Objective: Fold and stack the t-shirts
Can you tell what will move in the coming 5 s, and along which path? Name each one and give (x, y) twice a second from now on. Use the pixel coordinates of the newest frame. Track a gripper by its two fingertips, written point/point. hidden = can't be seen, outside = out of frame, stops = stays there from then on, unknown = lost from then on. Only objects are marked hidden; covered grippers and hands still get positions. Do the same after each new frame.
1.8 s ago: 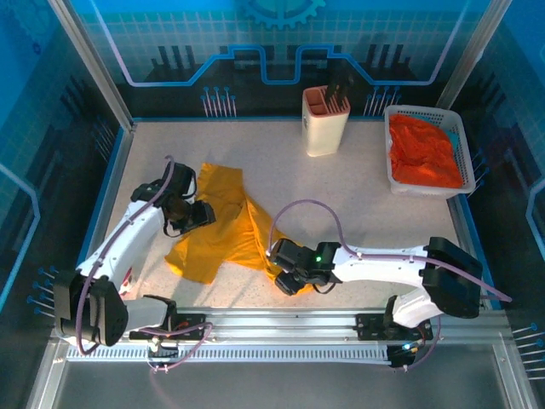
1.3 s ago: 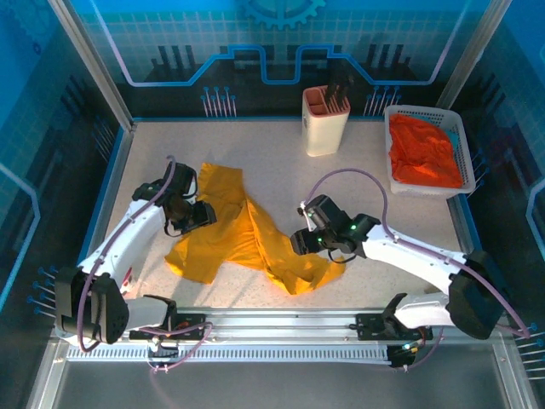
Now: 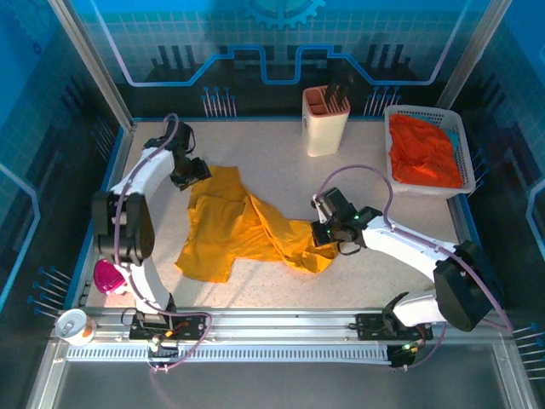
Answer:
orange-yellow t-shirt: (244, 230) (246, 229) (248, 229) (251, 228) (252, 228) (252, 228) (262, 222) (269, 218) (270, 214) (275, 192) (274, 187)
robot's left gripper: (193, 185)/(206, 179) (196, 186)/(208, 180) (196, 190)/(208, 185) (197, 189)/(208, 184) (198, 193)/(208, 188) (200, 192)/(207, 189) (203, 192)/(203, 191) (197, 187)/(208, 182) (201, 179)/(204, 178) (199, 151)/(199, 151) (194, 131)/(196, 130)
robot's right gripper: (318, 232)/(318, 232) (332, 220)/(351, 219) (352, 236)/(354, 236) (348, 234)/(363, 239) (337, 229)/(344, 231) (338, 225)/(338, 225) (350, 172)/(350, 172) (360, 161)/(360, 161) (361, 149)/(361, 149) (371, 131)/(371, 131) (368, 131)/(368, 132)

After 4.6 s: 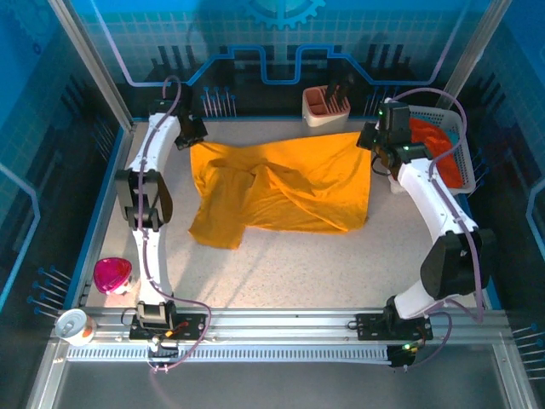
orange-yellow t-shirt: (277, 187) (274, 187) (271, 187) (271, 188) (272, 189) (271, 190) (267, 203) (262, 213) (262, 213) (267, 214) (274, 207)
robot's left gripper: (196, 143)/(197, 142) (193, 135)/(200, 132) (186, 189)/(200, 183) (190, 241)/(205, 234) (193, 238)/(193, 238) (197, 238)/(198, 237) (201, 263)/(202, 262) (198, 281)/(198, 281) (199, 282)/(200, 282) (201, 287)/(202, 287) (206, 287)/(206, 287)
robot's right gripper: (371, 133)/(371, 133) (367, 132)/(367, 132) (352, 162)/(378, 172) (344, 216)/(370, 226) (347, 220)/(368, 228) (347, 214)/(368, 222) (351, 197)/(372, 204) (303, 181)/(325, 180) (236, 186)/(252, 182) (247, 177)/(263, 177) (262, 163)/(283, 166)

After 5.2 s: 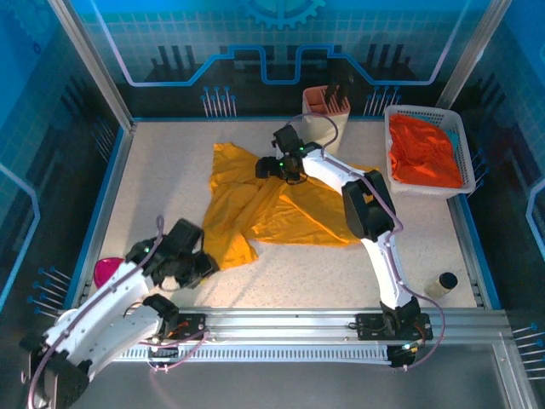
orange-yellow t-shirt: (277, 204) (278, 204) (278, 204) (278, 204) (276, 206) (266, 211) (262, 216) (263, 218) stops
robot's left gripper: (207, 277)/(215, 271) (202, 195)/(211, 188) (206, 177)/(215, 172) (213, 185)/(215, 184) (208, 165)/(209, 165) (203, 151)/(203, 150) (191, 149)/(205, 144) (204, 194)/(220, 190) (205, 244)/(221, 239) (206, 255)/(221, 249) (207, 254)/(222, 249)
robot's right gripper: (260, 174)/(282, 175) (257, 218)/(279, 212) (238, 258)/(259, 248) (242, 253)/(251, 249) (249, 261)/(249, 261) (244, 285)/(244, 285) (233, 286)/(252, 276) (314, 237)/(338, 237) (352, 231)/(369, 236) (357, 208)/(357, 208) (333, 191)/(352, 194)

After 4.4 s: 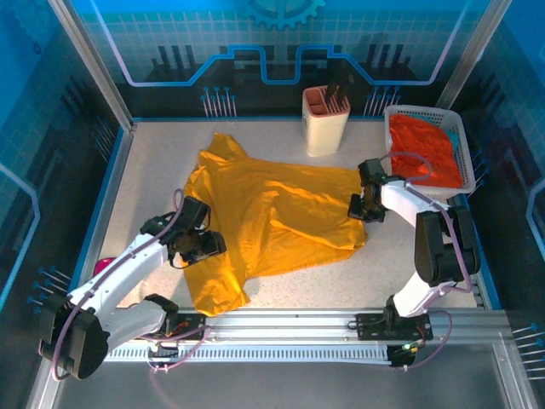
orange-yellow t-shirt: (263, 221) (263, 221) (263, 221) (269, 222) (276, 224) (281, 226) (281, 226) (281, 225) (282, 223) (283, 218) (283, 215)
robot's left gripper: (206, 255)/(221, 250) (207, 254)/(222, 249) (205, 261)/(219, 255) (203, 269)/(217, 261) (202, 269)/(216, 262) (203, 282)/(218, 275) (198, 306)/(212, 300) (199, 316)/(208, 312) (211, 273)/(212, 273) (196, 225)/(196, 225) (185, 197)/(186, 197)
robot's right gripper: (358, 217)/(358, 217) (339, 191)/(347, 193) (355, 225)/(374, 233) (363, 240)/(363, 240) (376, 257)/(383, 263) (364, 247)/(391, 264) (364, 242)/(391, 257) (365, 245)/(392, 261) (369, 263)/(390, 278) (361, 272)/(376, 279) (349, 268)/(371, 276)

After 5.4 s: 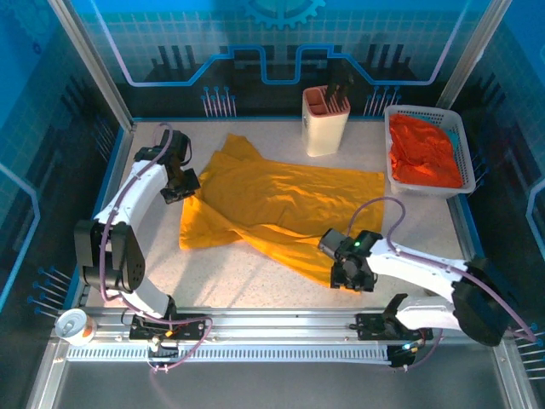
orange-yellow t-shirt: (283, 215) (283, 214) (283, 213) (283, 214) (283, 215) (281, 212) (267, 191) (257, 176) (248, 215) (253, 235) (270, 231)
robot's left gripper: (187, 195)/(187, 195) (187, 196)/(188, 196) (190, 202)/(190, 202) (193, 201)/(194, 201) (197, 205)/(197, 205) (197, 205)/(198, 205) (186, 166)/(187, 166) (116, 144)/(117, 144) (90, 128)/(91, 128) (186, 117)/(187, 117) (209, 147)/(209, 147)
robot's right gripper: (340, 284)/(361, 286) (345, 285)/(350, 285) (348, 263)/(349, 263) (339, 257)/(361, 262) (349, 286)/(364, 292) (353, 292)/(356, 294) (350, 199)/(350, 199) (385, 165)/(385, 165) (426, 155)/(426, 155) (374, 170)/(374, 170) (351, 176)/(351, 176)

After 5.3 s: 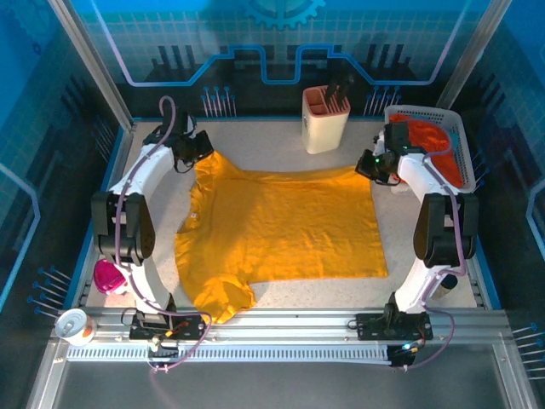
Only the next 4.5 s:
orange-yellow t-shirt: (272, 230) (272, 233) (272, 237) (272, 240) stops
robot's left gripper: (209, 151)/(209, 151) (193, 171)/(193, 170) (193, 203)/(193, 203) (187, 225)/(198, 217) (192, 186)/(196, 184) (200, 190)/(207, 188) (184, 194)/(188, 193) (171, 192)/(180, 189) (187, 187)/(197, 185) (188, 192)/(194, 190)
robot's right gripper: (358, 171)/(358, 171) (360, 177)/(360, 177) (365, 194)/(365, 194) (364, 196)/(376, 202) (351, 182)/(373, 187) (337, 188)/(357, 192) (342, 189)/(360, 193) stops

